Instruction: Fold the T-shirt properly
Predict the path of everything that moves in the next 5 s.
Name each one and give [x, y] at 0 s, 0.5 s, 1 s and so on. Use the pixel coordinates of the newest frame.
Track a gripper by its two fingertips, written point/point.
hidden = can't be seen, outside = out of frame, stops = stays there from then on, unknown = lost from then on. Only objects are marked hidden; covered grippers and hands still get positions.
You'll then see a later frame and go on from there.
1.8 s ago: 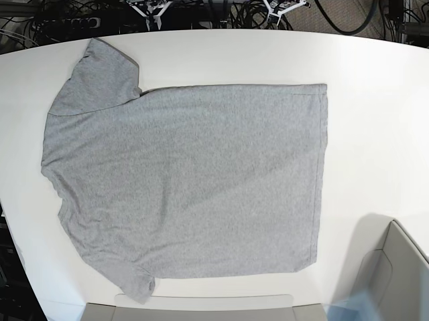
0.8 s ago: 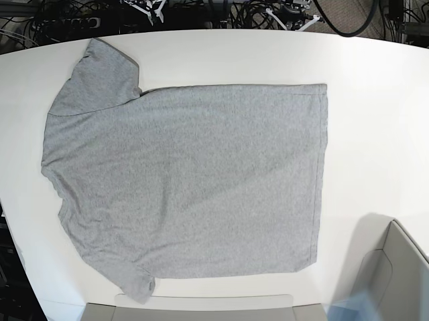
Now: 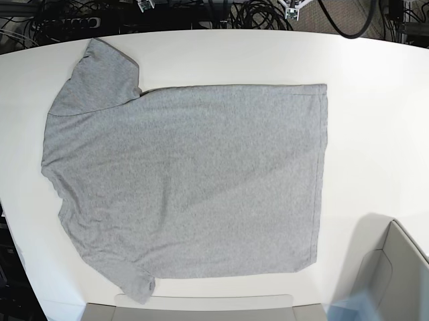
robot's left gripper: [289, 7]/[288, 7] outside [336, 12]/[336, 12] [360, 50]/[360, 50] [368, 89]/[367, 90] [370, 103]/[370, 103] [368, 110]/[368, 110] [361, 109]/[356, 109] [343, 100]/[336, 105] [326, 82]/[320, 88] [301, 85]/[294, 89]
robot's right gripper: outside outside [142, 9]/[142, 9] [132, 43]/[132, 43] [109, 72]/[100, 72] [77, 77]/[65, 74] [79, 67]/[69, 63] [98, 77]/[89, 73] [106, 73]/[97, 70] stops

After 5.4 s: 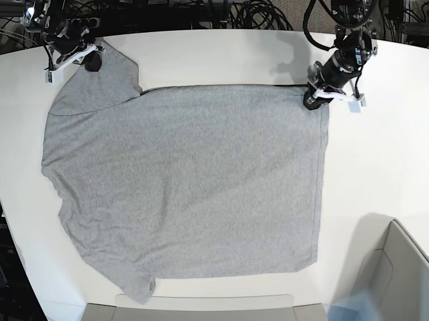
grey T-shirt: [186, 177] [206, 154] [214, 147] [215, 161] [216, 167] [216, 172] stops
robot's left gripper: [305, 91]/[304, 92] [342, 64]/[341, 64] [349, 79]/[348, 80] [349, 116]/[349, 117] [347, 140]/[346, 141] [348, 160]/[347, 161] [345, 161]/[339, 165] [351, 159]/[344, 163] [349, 138]/[341, 141] [352, 120]/[345, 124] [350, 121]/[342, 125]
robot's right gripper: [96, 71]/[96, 71] [89, 57]/[89, 57] [86, 82]/[85, 82] [94, 119]/[93, 120] [96, 146]/[95, 146] [97, 170]/[97, 171] [109, 181]/[99, 182] [88, 171]/[71, 172] [73, 117]/[60, 113] [73, 121]/[61, 118] [74, 122]/[61, 118]

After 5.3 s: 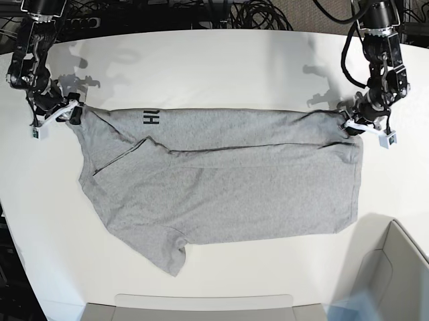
grey T-shirt: [215, 174] [216, 170] [217, 159] [221, 143] [225, 127] [225, 127] [225, 127] [225, 126] [225, 122] stops
robot's left gripper: [340, 125]/[336, 127] [360, 122]/[359, 123] [362, 105]/[361, 106] [373, 80]/[372, 81] [377, 82]/[373, 84] [393, 94]/[385, 97] [362, 128]/[354, 130] [362, 128]/[354, 131] [362, 129]/[354, 131] [358, 127]/[350, 130] [361, 136]/[354, 140]
robot's right gripper: [79, 123]/[67, 120] [64, 135]/[62, 134] [69, 108]/[67, 108] [70, 79]/[69, 79] [75, 78]/[66, 78] [63, 106]/[51, 106] [122, 178]/[110, 181] [126, 159]/[115, 161] [122, 177]/[110, 179] [131, 190]/[116, 193] [154, 193]/[140, 198]

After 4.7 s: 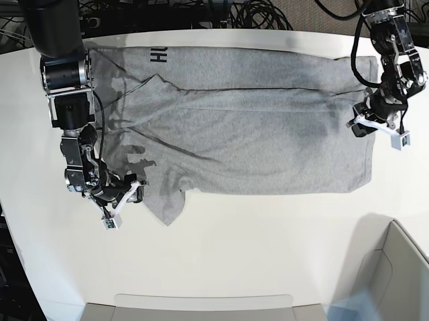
grey T-shirt: [225, 121] [226, 120] [226, 120] [226, 120] [228, 119] [231, 120] [231, 114] [229, 103] [224, 94] [221, 89] [219, 89]
robot's left gripper: [358, 129]/[350, 131] [370, 171]/[362, 174] [361, 175]/[352, 178] [353, 175]/[344, 177] [352, 180]/[351, 181] [361, 173]/[360, 174] [373, 162]/[372, 163] [378, 142]/[377, 143] [374, 131]/[373, 131] [377, 107]/[376, 107] [376, 94]/[375, 94]
robot's right gripper: [137, 195]/[122, 197] [159, 191]/[145, 197] [156, 189]/[142, 194] [157, 188]/[143, 194] [154, 190]/[153, 190] [145, 185]/[144, 186] [139, 173]/[138, 173] [113, 160]/[112, 160] [99, 142]/[99, 142] [84, 118]/[84, 118] [96, 101]/[95, 101]

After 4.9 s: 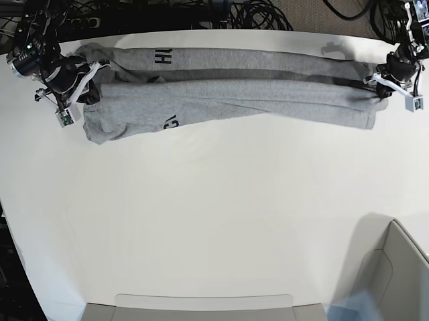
grey T-shirt: [219, 89] [219, 89] [219, 89] [221, 91] [231, 96] [259, 97] [266, 97] stops
robot's left gripper: [376, 94]/[375, 94] [379, 91]/[371, 91] [374, 94]/[365, 94] [356, 93]/[347, 91] [371, 106]/[369, 106] [398, 112]/[397, 112] [413, 114]/[412, 114] [405, 106]/[396, 109] [381, 108]/[375, 108] [383, 112]/[381, 112] [402, 122]/[401, 122]
robot's right gripper: [96, 102]/[95, 102] [105, 93]/[87, 100] [104, 97]/[85, 104] [97, 98]/[79, 105] [97, 103]/[79, 110] [99, 106]/[81, 112] [103, 105]/[85, 111] [102, 105]/[84, 111] [99, 106]/[81, 112] stops

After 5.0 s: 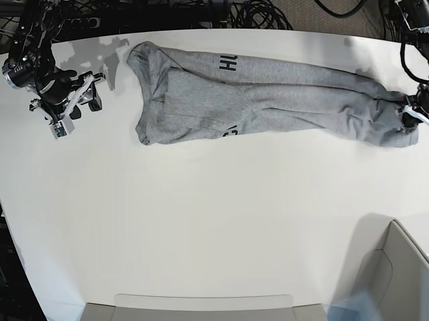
grey T-shirt: [265, 98] [251, 96] [239, 95] [235, 94] stops
robot's left gripper: [402, 122]/[401, 122] [377, 123]/[375, 123] [321, 104]/[319, 104] [287, 97]/[285, 96] [281, 95]/[272, 89] [302, 103]/[302, 103] [305, 93]/[305, 93] [262, 78]/[262, 78] [271, 99]/[271, 98] [278, 100]/[277, 99] [277, 99]/[277, 99]
robot's right gripper: [99, 109]/[81, 115] [100, 108]/[81, 114] [100, 108]/[82, 114] [100, 107]/[82, 114] [100, 107]/[82, 114] [100, 107]/[82, 113] [104, 107]/[86, 113] [104, 108]/[86, 113] [105, 110]/[87, 115] [140, 104]/[126, 108] [163, 100]/[152, 101]

